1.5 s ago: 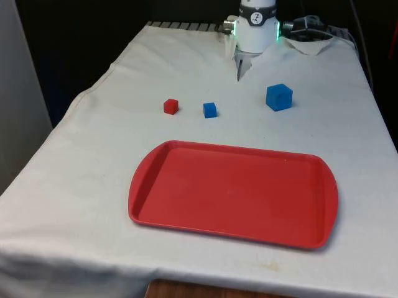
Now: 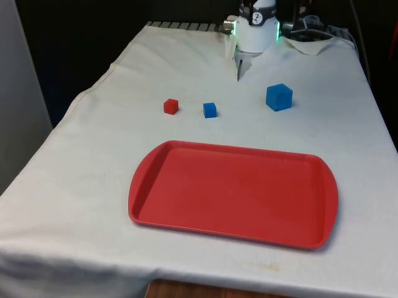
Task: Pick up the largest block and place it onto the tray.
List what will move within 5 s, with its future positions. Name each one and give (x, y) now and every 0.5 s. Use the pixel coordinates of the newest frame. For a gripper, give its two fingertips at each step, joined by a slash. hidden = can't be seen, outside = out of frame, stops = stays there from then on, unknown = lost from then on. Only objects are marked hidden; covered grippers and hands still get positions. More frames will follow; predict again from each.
large blue block: (279, 97) (279, 97) (279, 97) (279, 97) (278, 97) (277, 97) (277, 96) (279, 91) (281, 83) (280, 89) (274, 97)
black two-finger gripper: (251, 24)/(294, 22) (252, 41)/(293, 39) (252, 58)/(292, 57) (254, 71)/(291, 68) (258, 81)/(290, 78) (263, 91)/(288, 88) (266, 96)/(288, 92) (267, 92)/(290, 87) (269, 84)/(292, 81) (267, 89)/(292, 88) (261, 97)/(286, 95)

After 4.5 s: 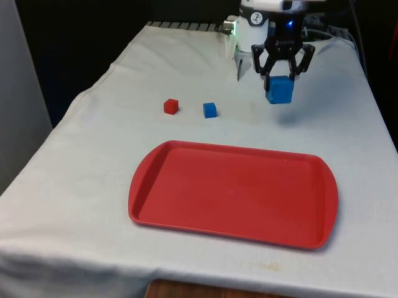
large blue block: (280, 89) (274, 97) (272, 101) (265, 102) (253, 105) (237, 121) (225, 138) (218, 158) (216, 173) stops
black two-finger gripper: (267, 89)/(292, 88) (261, 97)/(286, 95) (257, 100)/(284, 100) (250, 101)/(278, 102) (239, 103)/(268, 106) (222, 119)/(251, 123) (210, 136)/(239, 139) (202, 157)/(232, 160) (197, 170)/(235, 171) (192, 168)/(239, 169) (190, 153)/(239, 154)

